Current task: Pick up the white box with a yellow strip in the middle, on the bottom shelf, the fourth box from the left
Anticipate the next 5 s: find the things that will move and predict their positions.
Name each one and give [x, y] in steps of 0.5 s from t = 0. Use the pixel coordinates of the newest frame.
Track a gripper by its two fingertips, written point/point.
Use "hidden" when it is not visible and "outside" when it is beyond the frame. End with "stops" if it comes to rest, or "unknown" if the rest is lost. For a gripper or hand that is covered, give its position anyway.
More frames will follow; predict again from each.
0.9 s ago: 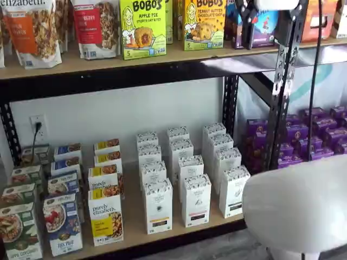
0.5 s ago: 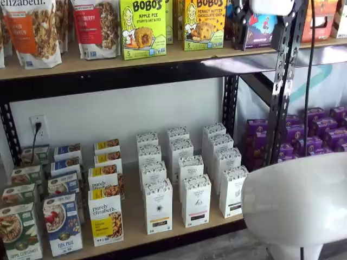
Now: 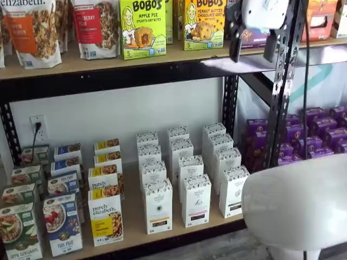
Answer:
gripper: [235, 58]/[266, 59] [222, 83]/[252, 81] [206, 107]/[235, 103] [190, 128]/[218, 124] [173, 150]/[201, 146] [163, 172]/[189, 166] [160, 186]/[185, 181] [159, 197]/[183, 192] [160, 200]/[182, 196] [160, 198]/[181, 194] [159, 196]/[180, 192]

